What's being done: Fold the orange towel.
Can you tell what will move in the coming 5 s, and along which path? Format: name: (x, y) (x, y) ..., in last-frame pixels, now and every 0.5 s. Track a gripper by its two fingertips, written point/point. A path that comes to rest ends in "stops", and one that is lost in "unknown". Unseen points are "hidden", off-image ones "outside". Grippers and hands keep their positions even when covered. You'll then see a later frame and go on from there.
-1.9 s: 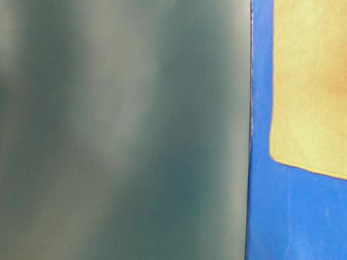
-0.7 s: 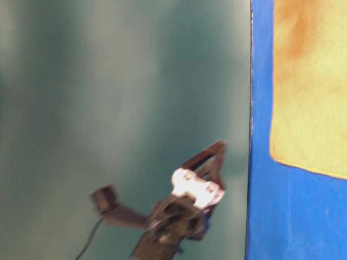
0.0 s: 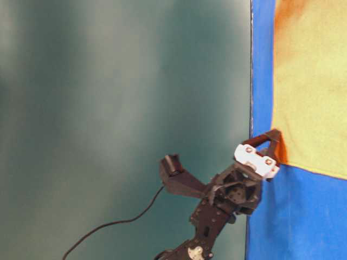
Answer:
orange towel: (310, 87) (311, 88) (305, 89) (311, 91) (317, 92) (324, 93) (329, 96) (330, 96) (330, 92) stops
robot's left gripper: (263, 148)/(275, 128) (275, 138)/(276, 137) (253, 139)/(254, 137) (248, 139)/(249, 138) (253, 144)/(254, 143) (309, 156)/(312, 157) (331, 160)/(334, 161) (328, 160)/outside (245, 169)/(267, 177) (241, 162)/(262, 165) (297, 159)/(322, 154)

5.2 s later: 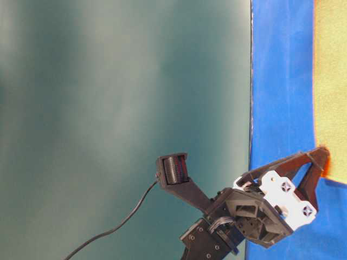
orange towel: (331, 92) (331, 92) (321, 93) (283, 89) (281, 79) (266, 45) (254, 30) (251, 17) (290, 17) (301, 69) (303, 77)
robot's left gripper: (300, 153)/(325, 149) (324, 159)/(326, 159) (299, 155)/(301, 154) (225, 155)/(226, 155) (221, 131)/(222, 131) (199, 41)/(200, 39) outside outside outside (305, 60)/(307, 59) (303, 61)/(310, 59)
robot's right gripper: outside outside outside outside outside (192, 26)/(190, 20) (185, 68)/(183, 62) (183, 33)/(181, 27) (203, 63)/(200, 57) (214, 113)/(211, 107) (222, 115)/(218, 109)

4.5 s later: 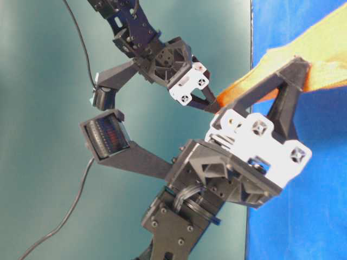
orange towel: (301, 69) (303, 77) (304, 85) (306, 91) (307, 90) (308, 90) (309, 90) (309, 90) (309, 90) (308, 90) (303, 91)
robot's left gripper: (305, 61)/(308, 59) (303, 61)/(310, 59) (310, 77)/outside (215, 150)/(229, 156) (177, 203)/(182, 211) (172, 207)/(175, 214) (173, 158)/(176, 149) (240, 136)/(251, 117) (265, 136)/(274, 123) (272, 129)/(273, 127) (251, 130)/(253, 128)
robot's right gripper: (214, 113)/(211, 107) (222, 115)/(218, 109) (228, 119)/(215, 102) (196, 85)/(187, 70) (176, 8)/(170, 2) outside (185, 28)/(179, 18) (251, 66)/(242, 50) (275, 72)/(265, 57) (276, 67)/(273, 61) (252, 68)/(249, 62)

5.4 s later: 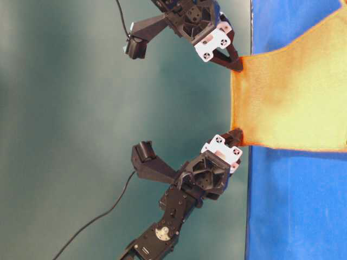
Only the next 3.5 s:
orange towel: (293, 91) (287, 89) (303, 85) (318, 82) stops
robot's left gripper: (236, 131)/(237, 129) (223, 126)/(225, 124) (250, 140)/(252, 140) (322, 137)/(326, 137) (318, 138)/(335, 138) (237, 165)/(258, 169) outside outside
robot's right gripper: (240, 70)/(238, 63) (227, 61)/(225, 55) (254, 42)/(250, 39) (316, 25)/(309, 24) (327, 29)/(313, 26) (258, 23)/(246, 21) outside outside

